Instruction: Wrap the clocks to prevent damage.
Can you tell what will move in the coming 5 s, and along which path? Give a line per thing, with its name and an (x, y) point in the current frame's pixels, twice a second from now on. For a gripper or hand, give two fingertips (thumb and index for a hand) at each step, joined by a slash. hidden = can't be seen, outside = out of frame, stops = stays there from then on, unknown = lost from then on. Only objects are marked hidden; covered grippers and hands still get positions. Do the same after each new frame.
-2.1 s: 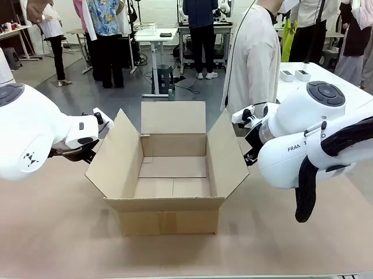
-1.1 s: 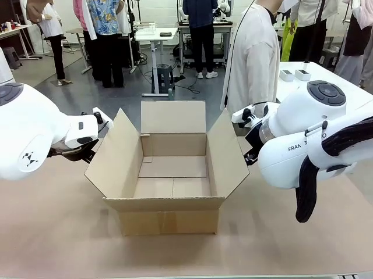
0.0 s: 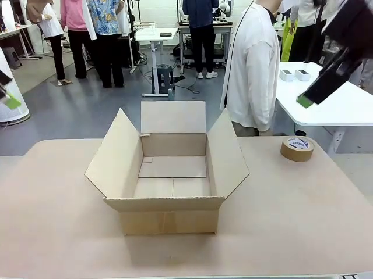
small white clock: (302, 75) (302, 75) (302, 75) (302, 75) (304, 73) (316, 76) (328, 87) (336, 97) (343, 101) (344, 101) (335, 97)
small white clock: (286, 76) (286, 76) (286, 76) (286, 76) (286, 76) hidden hidden hidden hidden hidden (320, 95)
hand on the left: (272, 142)/(268, 149) (272, 141)/(268, 148) (280, 94)/(274, 100) (311, 63)/(315, 68) (309, 71)/(314, 73) (320, 74)/(324, 77) (332, 84)/(337, 89) (342, 94)/(348, 99) (353, 99)/(360, 103) (363, 100)/(369, 105) (371, 97)/(372, 103)
robot's left gripper: (18, 108)/(10, 86) (16, 94)/(8, 73) (17, 95)/(10, 74) outside/(17, 70) outside outside outside outside (0, 74)/(0, 73) (89, 86)/(89, 85) (113, 125)/(112, 125)
robot's right gripper: (326, 77)/(302, 105) (330, 64)/(303, 93) (327, 65)/(302, 94) (335, 68)/(327, 85) outside/(366, 76) (371, 68)/(364, 83) (364, 78)/(360, 88) (363, 84)/(362, 85) (326, 86)/(326, 86) (214, 120)/(214, 120) (222, 132)/(222, 132)

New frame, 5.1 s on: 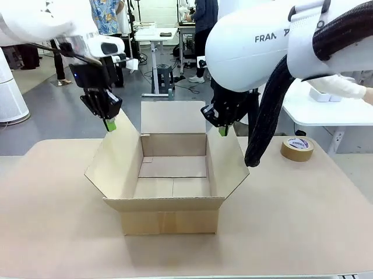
clear bubble wrap: (318, 98) (318, 98) hidden hidden (318, 98) (318, 97) (320, 93) (322, 91) stops
hand on the left: (372, 96)/(372, 103) (353, 99)/(358, 105) outside outside outside outside (329, 86)/(337, 91) (328, 82)/(336, 85) (323, 86)/(331, 88) (322, 86)/(330, 88) (318, 86)/(326, 89)
hand on the right: outside outside outside outside (308, 81)/(314, 83) (317, 86)/(325, 87) (317, 86)/(326, 86) (304, 83)/(309, 82) (302, 83)/(308, 83) (314, 82)/(323, 79) (317, 83)/(327, 81)
robot's left gripper: (113, 130)/(112, 130) (113, 134)/(112, 133) (120, 141)/(119, 141) (117, 155)/(116, 155) (113, 166)/(112, 165) (108, 171)/(107, 171) stops
robot's right gripper: (223, 134)/(223, 134) (222, 135)/(222, 136) (233, 148)/(233, 148) (229, 159)/(229, 159) (240, 171)/(239, 171) (240, 176)/(240, 176) stops

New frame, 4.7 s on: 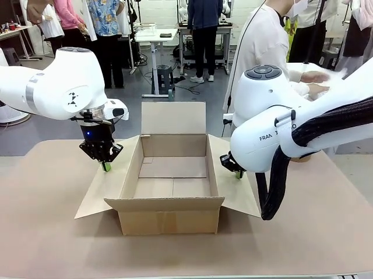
small white clock: hidden hidden hidden hidden hidden hidden hidden hidden hidden (238, 103) (228, 94)
small white clock: hidden hidden hidden hidden hidden hidden hidden hidden hidden (240, 97) (231, 88)
clear bubble wrap: (325, 84) (321, 92) (321, 94) (321, 95) (321, 95) (321, 95) (319, 95) (310, 94) (280, 96) (246, 98) (230, 90)
hand on the left: (322, 87)/(330, 88) (316, 85)/(324, 90) (326, 87)/(334, 91) (333, 88)/(340, 93) (332, 89)/(339, 95) (333, 89)/(339, 95) (331, 88)/(337, 93) (320, 87)/(327, 94) (282, 89)/(283, 99) (237, 91)/(232, 104) (215, 84)/(210, 98)
hand on the right: (319, 81)/(329, 77) (316, 85)/(325, 84) (311, 84)/(319, 85) (310, 83)/(317, 82) (308, 86)/(316, 84) (308, 86)/(316, 85) (307, 86)/(315, 85) (296, 87)/(304, 84) outside outside outside

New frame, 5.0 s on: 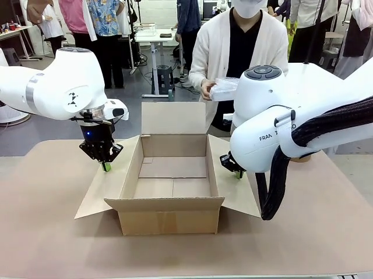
small white clock: (228, 94) (200, 84) (186, 95) (186, 119) (176, 172) (172, 184) stops
small white clock: (231, 88) (200, 77) (185, 79) (187, 99) (176, 154) (173, 169) stops
clear bubble wrap: (230, 90) (200, 78) (186, 84) (187, 109) (176, 165) (172, 178) stops
hand on the left: (215, 84)/(210, 98) (186, 72)/(182, 87) (174, 78)/(162, 95) (165, 106)/(172, 117) (167, 153)/(153, 166) (166, 167)/(148, 177) (154, 127)/(149, 139) outside outside outside outside
hand on the right: outside (216, 73)/(209, 91) (200, 77)/(202, 84) (209, 104)/(202, 115) (185, 151)/(198, 165) (180, 163)/(196, 178) (195, 128)/(200, 139) outside outside outside outside

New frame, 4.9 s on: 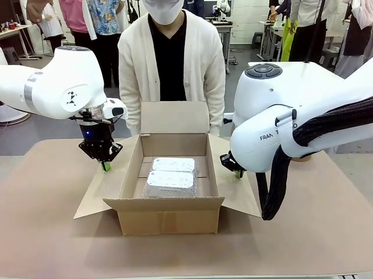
hand on the left: outside (153, 113)/(150, 120) (165, 120)/(161, 127) (170, 145)/(167, 155) (168, 137)/(167, 146) (167, 144)/(161, 156) (166, 151)/(155, 166) (165, 158)/(151, 174) (165, 163)/(153, 177) stops
hand on the right: outside (203, 124)/(206, 131) (197, 126)/(200, 131) (191, 124)/(194, 127) (186, 133)/(189, 136) (188, 130)/(188, 133) (189, 126)/(186, 131) (189, 124)/(184, 128) outside outside outside
robot's left gripper: (108, 169)/(107, 169) (108, 168)/(107, 168) (87, 127)/(86, 127) (30, 119)/(30, 119) (20, 145)/(20, 144) (20, 149)/(21, 149) stops
robot's right gripper: (239, 176)/(239, 176) (239, 175)/(238, 175) (242, 143)/(242, 144) (315, 142)/(315, 143) (341, 144)/(340, 144) (341, 150)/(340, 150) stops

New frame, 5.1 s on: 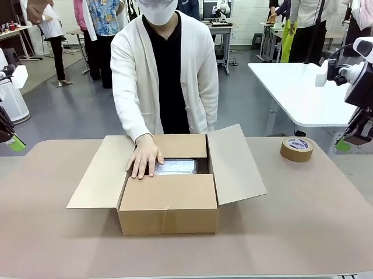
robot's right gripper: (342, 148)/(341, 149) (342, 148)/(341, 149) (342, 148)/(341, 149) (311, 158)/(311, 158) (276, 164)/(277, 164) (278, 163)/(278, 163) (272, 168)/(272, 168) (265, 174)/(265, 175) (251, 171)/(251, 171) (238, 166)/(238, 166) (235, 169)/(235, 169)

